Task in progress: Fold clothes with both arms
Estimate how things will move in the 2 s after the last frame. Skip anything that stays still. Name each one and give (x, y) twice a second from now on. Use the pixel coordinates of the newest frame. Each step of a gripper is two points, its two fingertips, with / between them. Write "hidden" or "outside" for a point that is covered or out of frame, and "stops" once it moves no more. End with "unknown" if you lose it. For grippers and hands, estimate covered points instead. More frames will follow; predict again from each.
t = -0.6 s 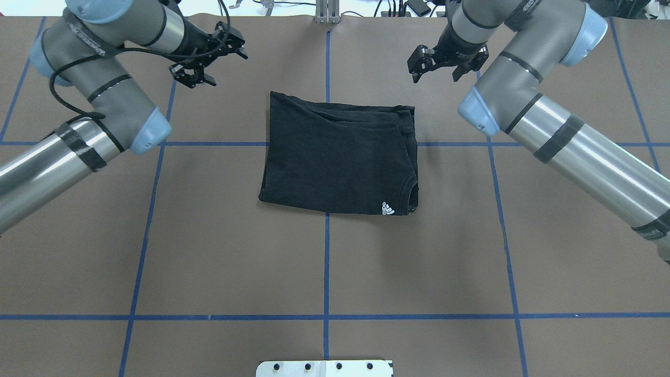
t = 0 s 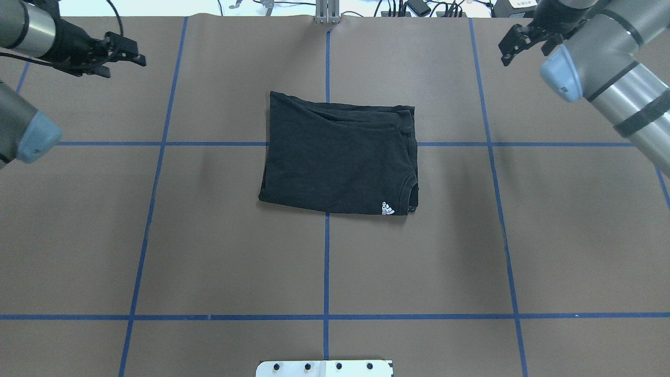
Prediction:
robot's left gripper: (110, 73)/(143, 63) (11, 74)/(48, 75) outside outside outside
robot's right gripper: (505, 64)/(542, 54) (593, 72)/(630, 62) (647, 84)/outside outside outside

